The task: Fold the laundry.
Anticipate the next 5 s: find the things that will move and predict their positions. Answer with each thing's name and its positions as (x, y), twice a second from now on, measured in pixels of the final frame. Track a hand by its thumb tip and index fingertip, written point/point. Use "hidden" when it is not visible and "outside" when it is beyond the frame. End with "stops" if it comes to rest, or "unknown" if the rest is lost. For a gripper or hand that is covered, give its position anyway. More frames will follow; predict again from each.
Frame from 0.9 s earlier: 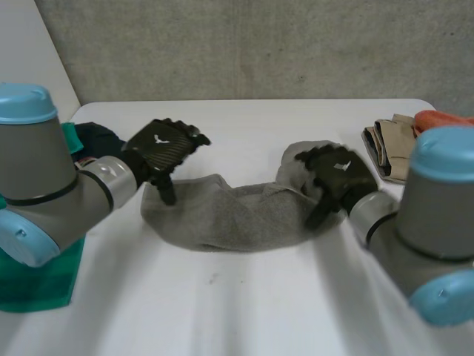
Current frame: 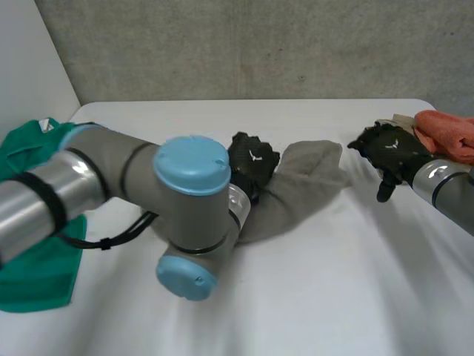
gray towel: (252, 202) (248, 108) (243, 48) (238, 123) (233, 198) (235, 195) (247, 183) (249, 155) (246, 121) (226, 117) (236, 165)
left robot hand: (259, 198)/(273, 173) outside outside outside (130, 271)/(152, 225) (152, 248)/(164, 225) (139, 215)/(145, 201) (77, 136)/(79, 119) (91, 64)/(95, 53) (91, 142)/(93, 131) (98, 187)/(98, 175)
right robot hand: (381, 200)/(349, 146) outside outside outside (328, 205)/(317, 194) (330, 204)/(321, 191) (349, 189)/(340, 175) (400, 102)/(388, 85) (355, 79)/(350, 64) (348, 144)/(340, 128) (359, 202)/(357, 179)

